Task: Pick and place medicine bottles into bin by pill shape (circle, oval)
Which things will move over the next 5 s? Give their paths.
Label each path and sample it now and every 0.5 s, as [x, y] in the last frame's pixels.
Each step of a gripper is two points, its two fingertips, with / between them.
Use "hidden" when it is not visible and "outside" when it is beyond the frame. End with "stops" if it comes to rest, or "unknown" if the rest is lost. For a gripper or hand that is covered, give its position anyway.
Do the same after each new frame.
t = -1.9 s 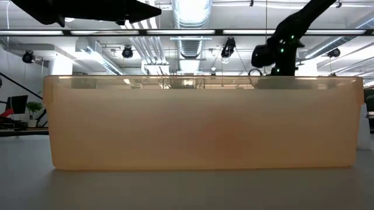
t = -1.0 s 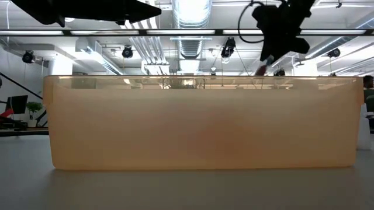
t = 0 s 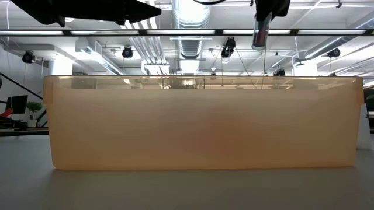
clear bottle with red pills: [261, 32] [267, 20] [278, 41] [273, 93] hidden hidden hidden hidden hidden hidden hidden
robot's left gripper: [158, 13]/[160, 11] [158, 11]/[160, 10] [158, 11]/[160, 10] [158, 11]/[160, 10] [158, 12]/[160, 10] [158, 12]/[160, 10] [158, 12]/[160, 10] [158, 12]/[160, 10] [158, 12]/[160, 10] [158, 17]/[160, 13] [160, 29]/[161, 24]
robot's right gripper: [257, 23]/[258, 30] [261, 8]/[259, 19] [271, 35]/[262, 43] [269, 84]/[259, 85] [263, 108]/[253, 108] [261, 107]/[250, 107] [263, 113]/[249, 112] [268, 88]/[250, 92] [230, 11]/[221, 21] outside/[227, 5] [244, 11]/[237, 18]

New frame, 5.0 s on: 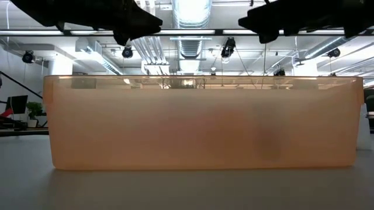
robot's left gripper: [160, 29]/[161, 24] [158, 52]/[162, 47] [146, 69]/[151, 65] [141, 73]/[147, 68] [92, 97]/[100, 98] [93, 107]/[102, 109] [87, 109]/[100, 112] [88, 111]/[101, 114] [87, 117]/[99, 119] [88, 117]/[97, 119] [94, 96]/[102, 97]
robot's right gripper: [244, 11]/[237, 18] [250, 17]/[243, 23] [269, 6]/[261, 12] [283, 1]/[274, 8] [284, 3]/[275, 10] [284, 4]/[275, 10] stops

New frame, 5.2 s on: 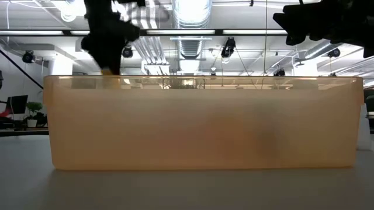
amber pill bottle: [110, 80] [139, 39] [156, 47] [156, 73] [154, 100] hidden hidden hidden hidden hidden hidden
robot's left gripper: [111, 76]/[117, 74] [147, 18]/[147, 6] [162, 51]/[160, 43] [166, 60]/[161, 53] [162, 89]/[157, 87] [150, 103]/[144, 104] [138, 109]/[130, 112] [139, 106]/[129, 109] [145, 65]/[135, 57] [170, 25]/[167, 18] [179, 14]/[176, 11]
robot's right gripper: [283, 6]/[275, 12] [282, 5]/[275, 11] [281, 4]/[274, 10] [281, 4]/[274, 10] [281, 5]/[274, 10] [281, 5]/[274, 11] [281, 5]/[274, 11] [281, 6]/[274, 11] [281, 6]/[274, 11] [277, 12]/[271, 17] [272, 23]/[268, 28]

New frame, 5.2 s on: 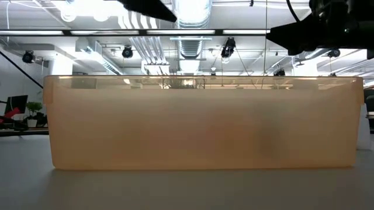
robot's left gripper: [175, 19]/[174, 18] [168, 31]/[172, 31] [162, 42]/[168, 45] [133, 64]/[142, 65] [95, 93]/[107, 95] [85, 112]/[97, 114] [80, 118]/[92, 121] [82, 118]/[89, 120] [86, 114]/[92, 116] [125, 72]/[129, 69] outside
robot's right gripper: [270, 28]/[267, 32] [268, 37]/[266, 44] [266, 38]/[265, 48] [266, 38]/[265, 48] [267, 48]/[266, 57] [267, 50]/[266, 58] [268, 54]/[266, 62] [268, 55]/[266, 62] [268, 56]/[267, 63] [269, 61]/[268, 68] [270, 65]/[269, 71]

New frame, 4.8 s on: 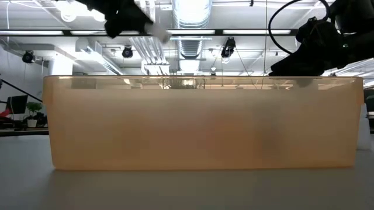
white pill bottle: [157, 32] hidden hidden hidden hidden [226, 0] [215, 16] [199, 41] [189, 75] [177, 104] hidden
robot's left gripper: [151, 28]/[152, 22] outside outside outside outside outside [197, 9]/outside [192, 35]/[195, 25] [186, 67]/[188, 62] [171, 101]/[173, 101] [179, 104]/[181, 103]
robot's right gripper: [270, 65]/[269, 71] [271, 68]/[269, 74] [272, 72]/[270, 77] [274, 76]/[272, 80] stops

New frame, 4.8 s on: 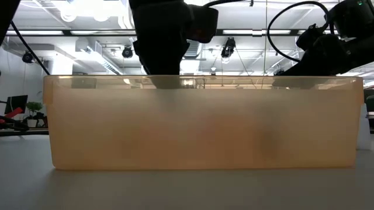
robot's left gripper: [172, 104]/[174, 103] [176, 110]/[179, 109] [176, 110]/[179, 110] [181, 99]/[183, 97] [194, 45]/[192, 37] [188, 33]/[182, 29] [179, 31]/[178, 33] [165, 19]/[166, 22] [164, 21]/[164, 25] stops
robot's right gripper: [274, 77]/[272, 81] [274, 77]/[272, 81] [275, 79]/[273, 83] [275, 79]/[273, 83] [274, 74]/[272, 78] [269, 65]/[269, 70] [261, 50]/[261, 54] [257, 50]/[259, 54] [267, 67]/[269, 69] [302, 73]/[304, 75] [309, 82]/[318, 83]

